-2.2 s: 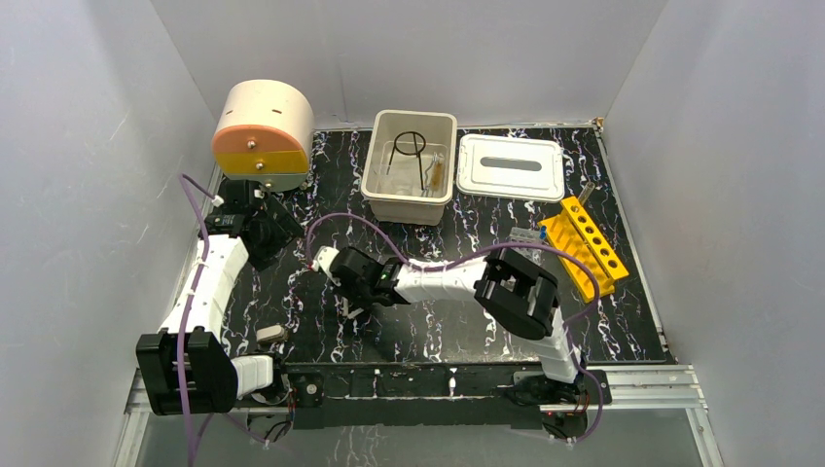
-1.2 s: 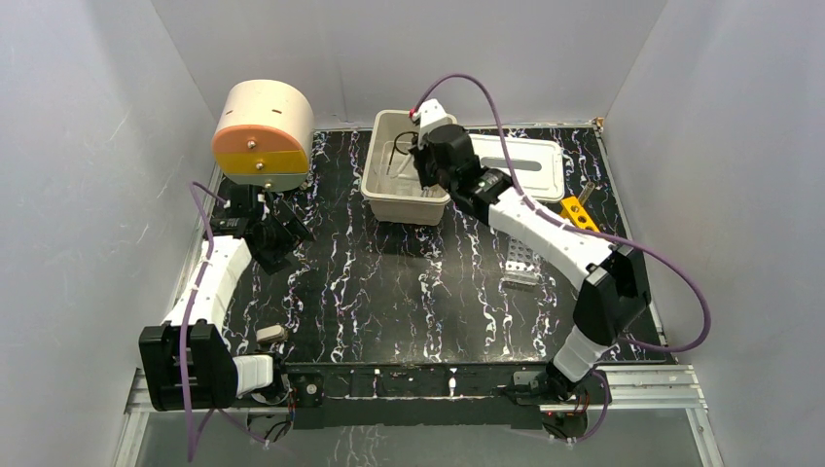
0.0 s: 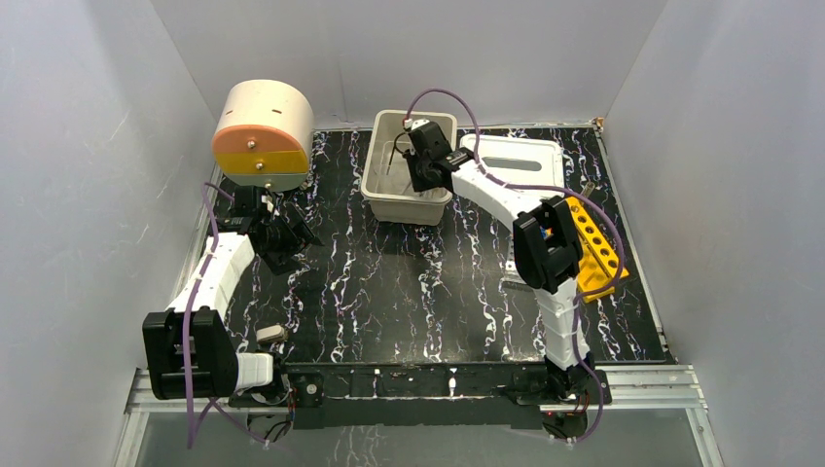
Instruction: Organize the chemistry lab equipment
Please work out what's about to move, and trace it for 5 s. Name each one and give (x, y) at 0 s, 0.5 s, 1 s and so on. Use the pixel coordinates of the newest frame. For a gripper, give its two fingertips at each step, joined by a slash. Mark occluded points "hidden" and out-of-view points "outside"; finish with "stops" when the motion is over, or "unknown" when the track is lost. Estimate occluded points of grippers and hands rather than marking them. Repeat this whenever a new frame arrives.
robot's left gripper: (299, 265)/(322, 244) (303, 263)/(326, 243) (305, 251)/(330, 230) stops
robot's right gripper: (415, 185)/(419, 184) (409, 164)/(426, 160) (480, 126)/(501, 127) (497, 177)/(520, 183) (501, 185)/(523, 196) (508, 192)/(517, 200) (510, 194)/(513, 198) (519, 191)/(522, 195) (536, 174)/(539, 177) (544, 168)/(547, 171) (555, 153)/(555, 153)

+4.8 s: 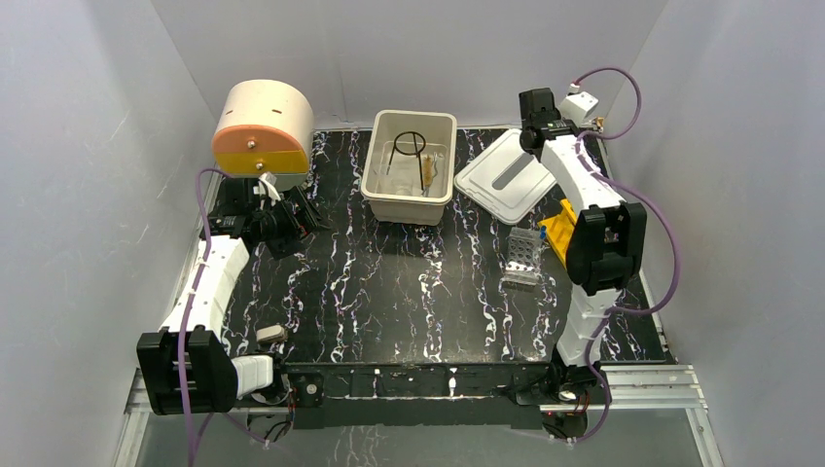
white bin lid: (511, 174) (509, 177) (512, 175) (512, 175) (513, 174) (513, 175) (508, 179) (509, 172) (514, 154) (515, 146) (509, 149)
robot's left gripper: (304, 246)/(331, 225) (306, 242)/(332, 221) (305, 244)/(332, 223) (304, 245)/(332, 224) (304, 245)/(331, 224) (303, 245)/(331, 224) (303, 245)/(330, 224) (303, 239)/(331, 219) (336, 197)/(365, 183) (420, 167)/(447, 156) (463, 163)/(484, 150)
robot's right gripper: (555, 152)/(556, 152) (499, 157)/(517, 164) (470, 161)/(481, 165) (471, 162)/(486, 167) (472, 165)/(478, 166) (471, 176)/(476, 177) (464, 180)/(475, 183) (470, 176)/(474, 178) (481, 139)/(485, 141) (482, 127)/(486, 129) (481, 134)/(484, 137)

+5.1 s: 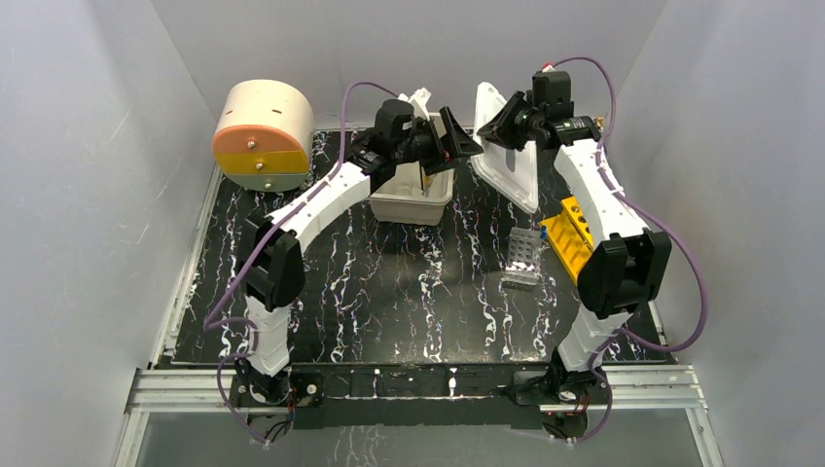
white bin lid: (508, 150) (502, 161) (498, 159) (471, 143) (426, 126) (415, 138) (408, 153) stops
robot's left gripper: (461, 164)/(483, 150) (483, 167)/(493, 161) (478, 170)/(482, 168) (420, 141)/(424, 138) (395, 145)/(397, 142) (383, 156)/(385, 153) (373, 167)/(380, 157) (359, 184)/(374, 171) (355, 190)/(370, 179) (358, 198)/(367, 192) (362, 196)/(374, 189)
robot's right gripper: (481, 132)/(485, 135) (478, 142)/(481, 145) (474, 133)/(485, 142) (476, 108)/(492, 116) (474, 129)/(490, 137) (469, 145)/(486, 152) (444, 168)/(464, 174) stops

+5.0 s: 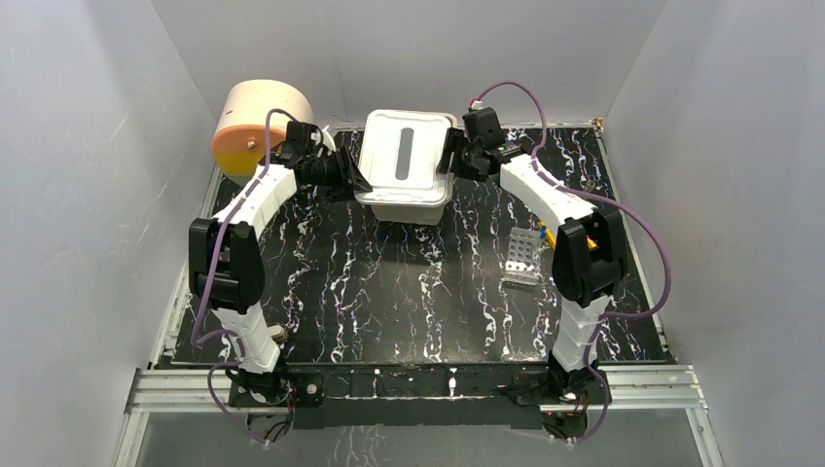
white bin lid: (405, 157) (409, 155) (413, 154) (414, 153) (417, 151) stops
robot's left gripper: (360, 197)/(372, 190) (363, 197)/(378, 188) (363, 197)/(380, 188) (361, 199)/(382, 187) (360, 196)/(384, 183) (358, 184)/(384, 170) stops
robot's right gripper: (440, 169)/(463, 175) (445, 166)/(464, 170) (455, 158)/(462, 159) (449, 161)/(467, 163) (453, 160)/(462, 161) (458, 160)/(466, 162) (456, 158)/(474, 163) (455, 157)/(466, 160) (455, 156)/(463, 159) (454, 156)/(461, 160) (456, 164)/(472, 173)

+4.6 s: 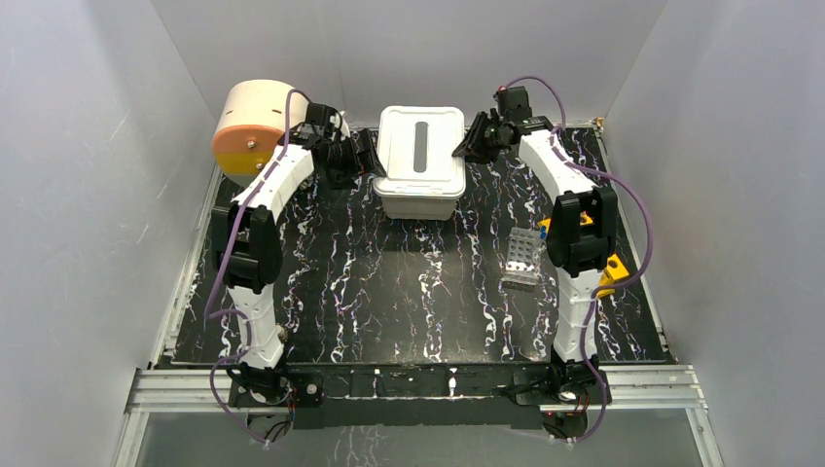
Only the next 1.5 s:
robot's left gripper: (357, 187)/(386, 174) (352, 182)/(383, 171) (323, 161)/(359, 150) (265, 203)/(306, 189)
robot's right gripper: (454, 156)/(461, 160) (457, 164)/(473, 173) (487, 138)/(517, 146) (539, 173)/(581, 184)

